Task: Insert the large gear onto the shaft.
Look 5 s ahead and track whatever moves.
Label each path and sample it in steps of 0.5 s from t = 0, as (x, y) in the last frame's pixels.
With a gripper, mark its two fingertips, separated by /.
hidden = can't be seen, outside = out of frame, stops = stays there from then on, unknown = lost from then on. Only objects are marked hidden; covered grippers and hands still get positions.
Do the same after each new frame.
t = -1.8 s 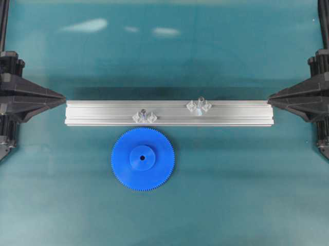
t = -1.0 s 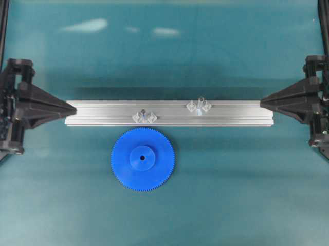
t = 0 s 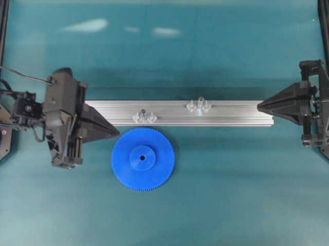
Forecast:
left gripper: (120, 132)/(119, 134) (127, 141)/(126, 143) (131, 148)/(131, 151) (137, 151)/(136, 156) (140, 146)/(137, 163) (143, 143)/(137, 168) (143, 144)/(139, 169) (144, 145)/(139, 170) (145, 145)/(140, 170) (144, 146)/(140, 170) (144, 146)/(139, 168)
right gripper: (257, 106)/(257, 108) (258, 106)/(258, 109) (259, 107)/(259, 109) (259, 107)/(259, 109) (260, 108)/(260, 110) (262, 108)/(262, 111) stops

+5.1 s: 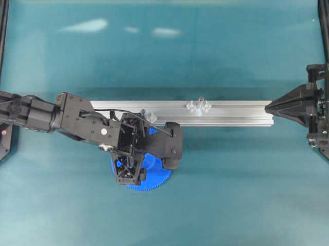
large blue gear: (143, 159) (143, 159) (143, 159) (143, 159) (142, 160) (152, 143) (163, 130) (176, 117) (188, 106) (197, 101) (200, 103)
left gripper: (143, 146)/(139, 167) (143, 146)/(139, 167) (144, 146)/(139, 168) (144, 147)/(140, 169) (143, 148)/(139, 170) (153, 131)/(149, 154) (164, 117)/(160, 141) (178, 103)/(174, 127) (190, 93)/(186, 117) (199, 88)/(195, 112) (202, 90)/(199, 113)

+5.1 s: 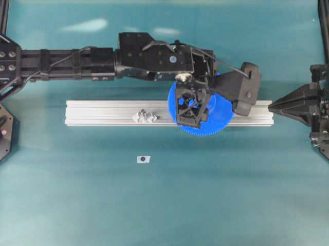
left gripper: (203, 91)/(199, 113) (203, 89)/(200, 111) (203, 87)/(200, 109) (203, 86)/(200, 108) (203, 86)/(201, 108) (202, 87)/(200, 109) (201, 88)/(200, 111) (201, 88)/(200, 111) (200, 89)/(199, 112) (200, 86)/(200, 112) (200, 83)/(200, 111)

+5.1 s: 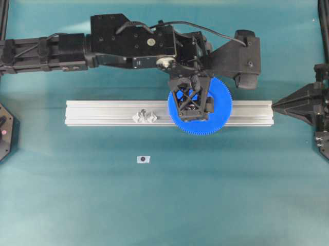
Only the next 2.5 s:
left gripper: (199, 82)/(200, 111) (197, 84)/(199, 114) stops

